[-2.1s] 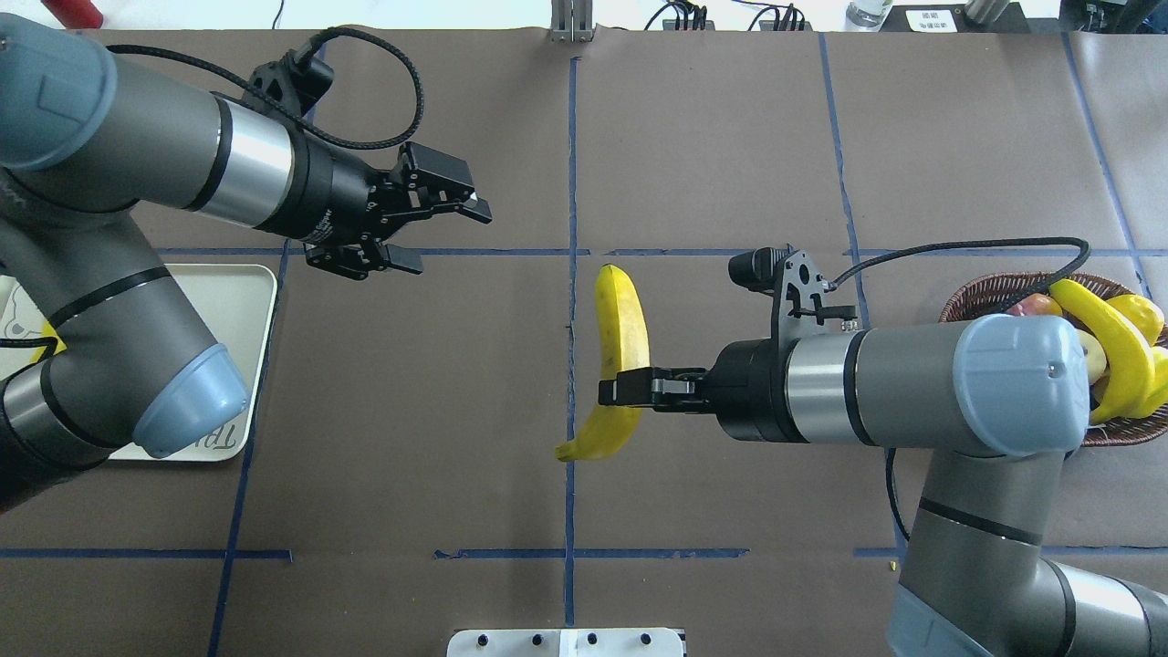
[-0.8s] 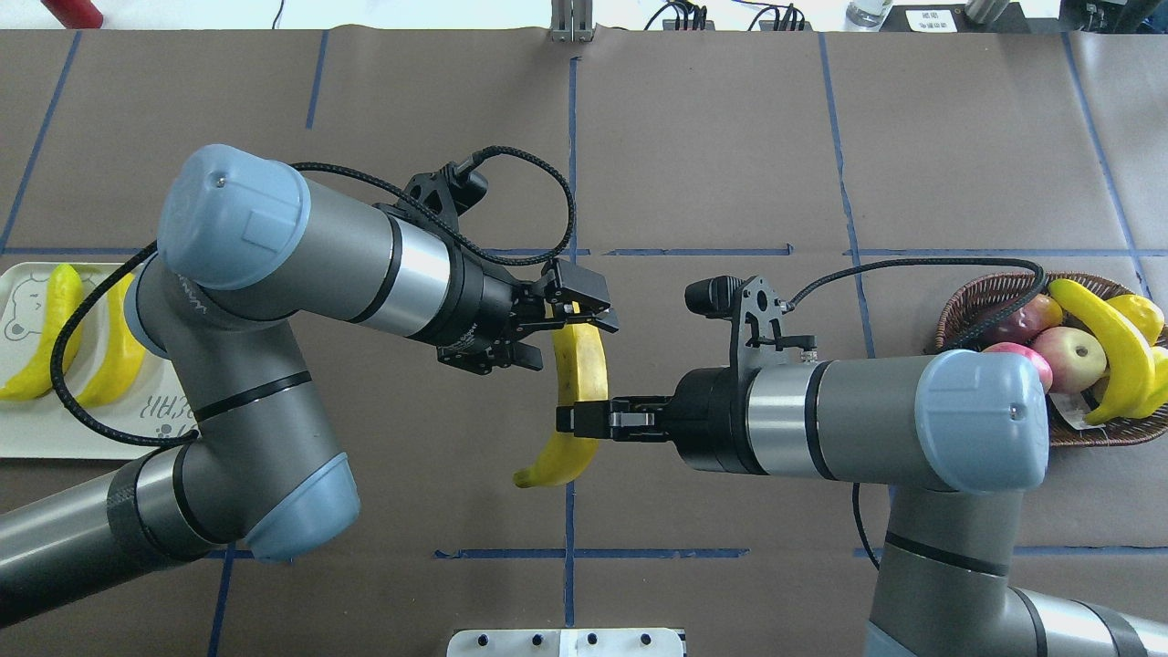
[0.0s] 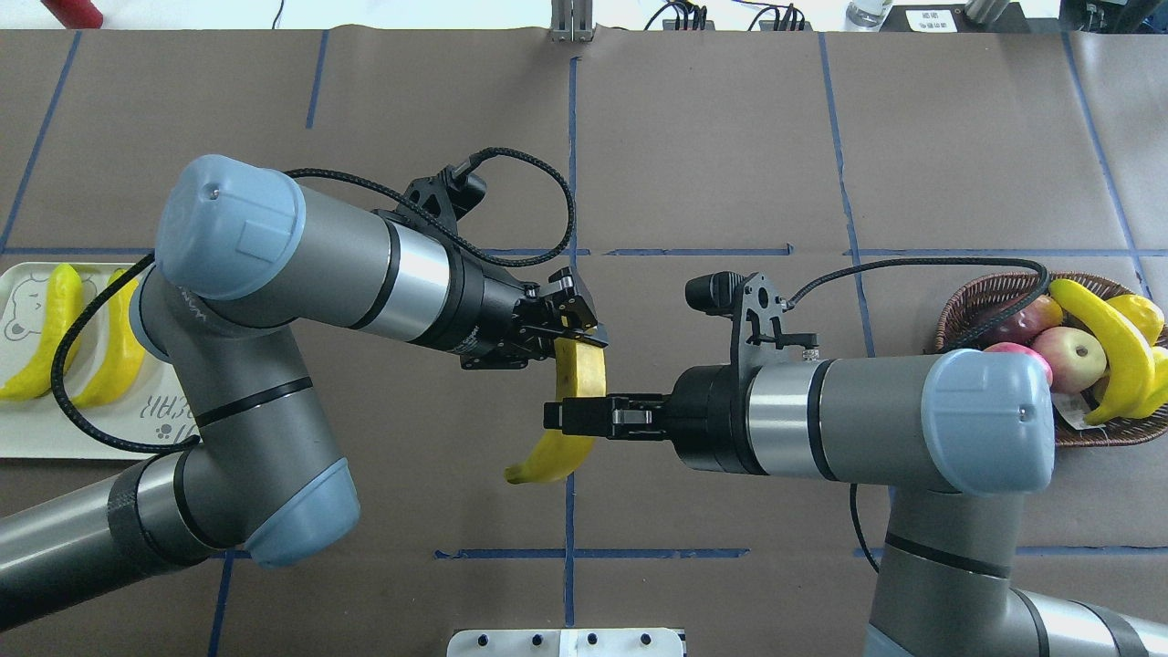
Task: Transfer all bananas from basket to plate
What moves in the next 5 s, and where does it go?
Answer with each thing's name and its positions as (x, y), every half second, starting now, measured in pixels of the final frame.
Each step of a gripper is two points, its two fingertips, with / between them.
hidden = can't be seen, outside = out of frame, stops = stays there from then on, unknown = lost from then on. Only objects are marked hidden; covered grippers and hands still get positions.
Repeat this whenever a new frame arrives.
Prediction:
darker yellow banana: (573, 407) (541, 358) (400, 302) (234, 323) (151, 341) stops
robot's left gripper: (578, 351)/(602, 337) (542, 301)/(565, 285) (393, 254)/(416, 241) (203, 278)/(228, 270) (146, 307)/(171, 300) (142, 312)/(171, 305) (131, 298)/(204, 280) (157, 278)/(236, 257) (203, 282)/(281, 256) (211, 283)/(289, 256) (220, 287)/(297, 261)
robot's right gripper: (548, 415)/(591, 415) (547, 412)/(614, 412) (581, 404)/(646, 405) (600, 390)/(664, 394) (608, 387)/(672, 391) (620, 381)/(683, 386) (762, 317)/(825, 325) (997, 340)/(1061, 327) (1114, 365)/outside (1121, 373)/outside (1115, 368)/outside

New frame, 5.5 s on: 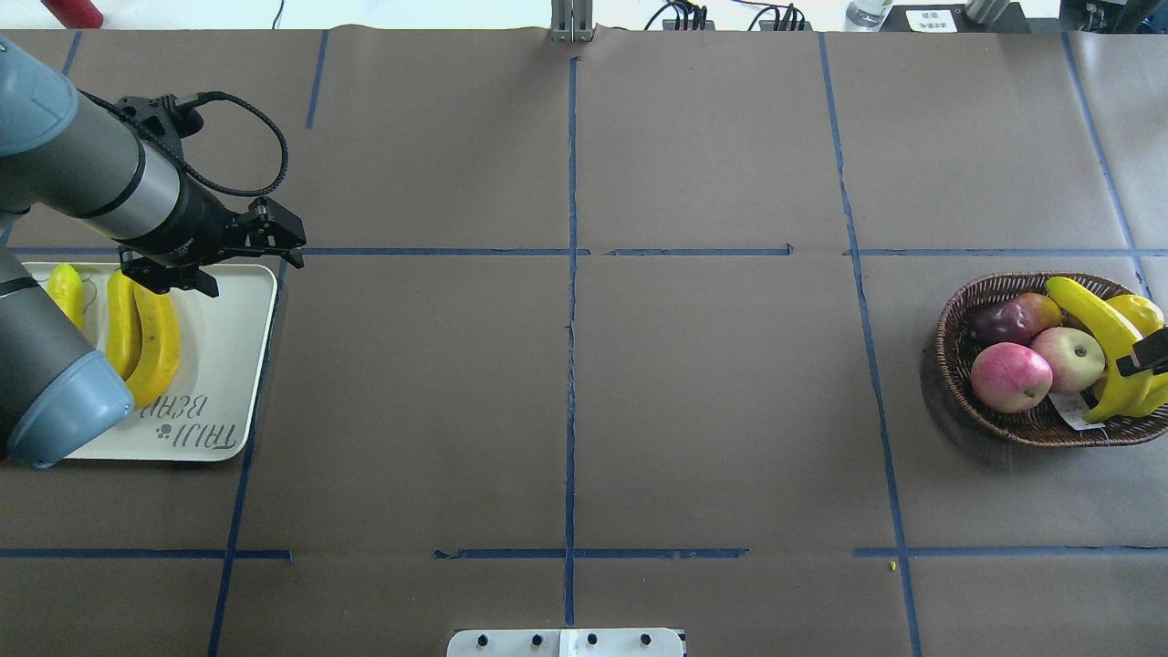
bright yellow banana: (1111, 345) (1114, 308) (1072, 256) (895, 232) (707, 266) (608, 316) (590, 330) (586, 332) (586, 332) (585, 333) (571, 325)
robot's left gripper: (220, 288)/(297, 262) (218, 288)/(296, 262) (223, 287)/(301, 262) (297, 278)/(373, 249) (402, 269)/(462, 222) (479, 257)/(536, 199) (521, 280)/(580, 226) (539, 304)/(598, 253) (556, 314)/(605, 274) (577, 304)/(601, 285) (569, 297)/(592, 279)
robot's right gripper: (1121, 367)/(1147, 366) (1124, 344)/(1149, 342) (1104, 286)/(1129, 283) (899, 246)/(924, 248) (702, 292)/(729, 295) (596, 361)/(626, 360) (583, 369)/(614, 369) (581, 370)/(612, 369) (581, 370)/(611, 369) (581, 369)/(612, 368) (562, 363)/(635, 369)

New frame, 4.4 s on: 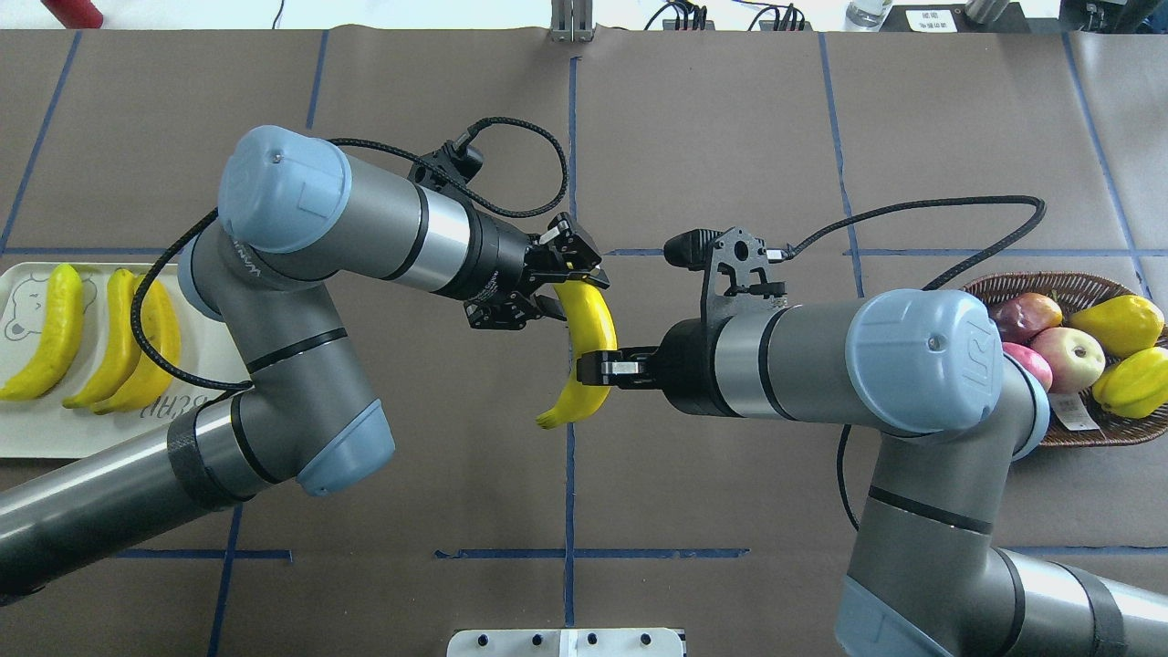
bright yellow banana: (586, 332) (578, 331) (548, 312) (383, 302) (224, 308) (180, 326) (186, 336) (195, 342) stops
robot's left gripper: (573, 307)/(601, 284) (573, 300)/(596, 281) (544, 278)/(566, 259) (408, 268)/(432, 255) (225, 271)/(251, 263) (181, 290)/(208, 282) (190, 301)/(217, 293) (195, 315)/(222, 307) (163, 313)/(230, 295) (90, 249)/(166, 241) outside
robot's right gripper: (581, 369)/(611, 369) (568, 365)/(624, 369) (563, 360)/(637, 368) (570, 355)/(645, 364) (585, 352)/(658, 362) (602, 343)/(674, 354) (742, 292)/(808, 301) (913, 282)/(978, 272) (1008, 261)/(1076, 240) (1147, 239)/outside outside

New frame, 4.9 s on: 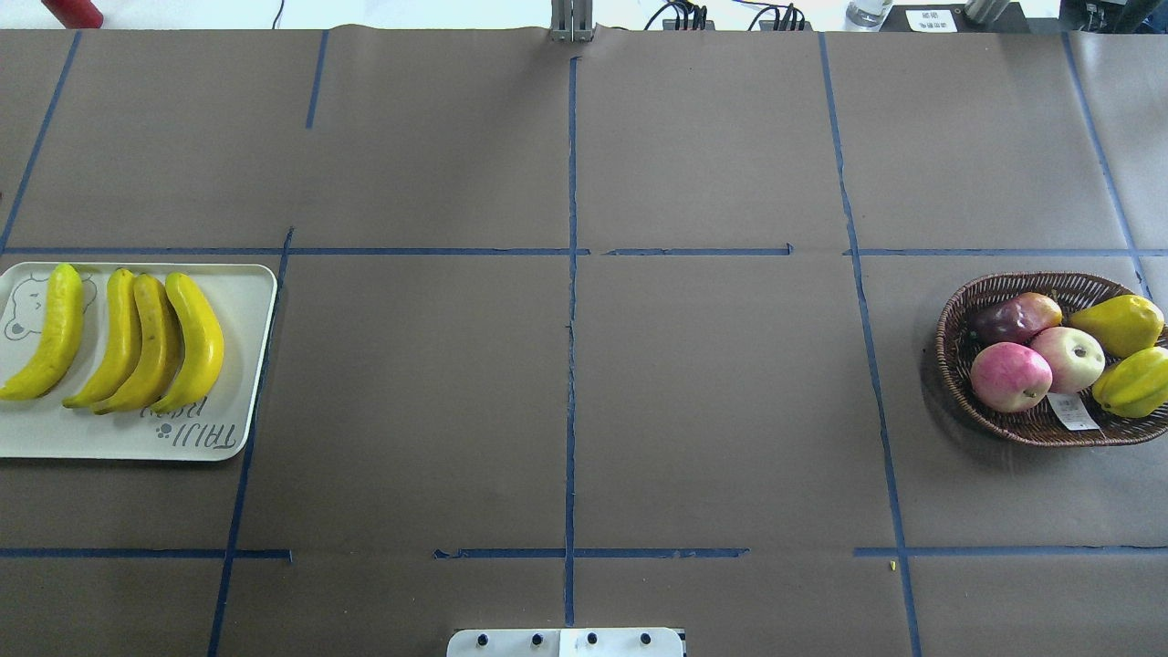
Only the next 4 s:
robot's left gripper: outside/(4, 205) outside outside outside outside stops

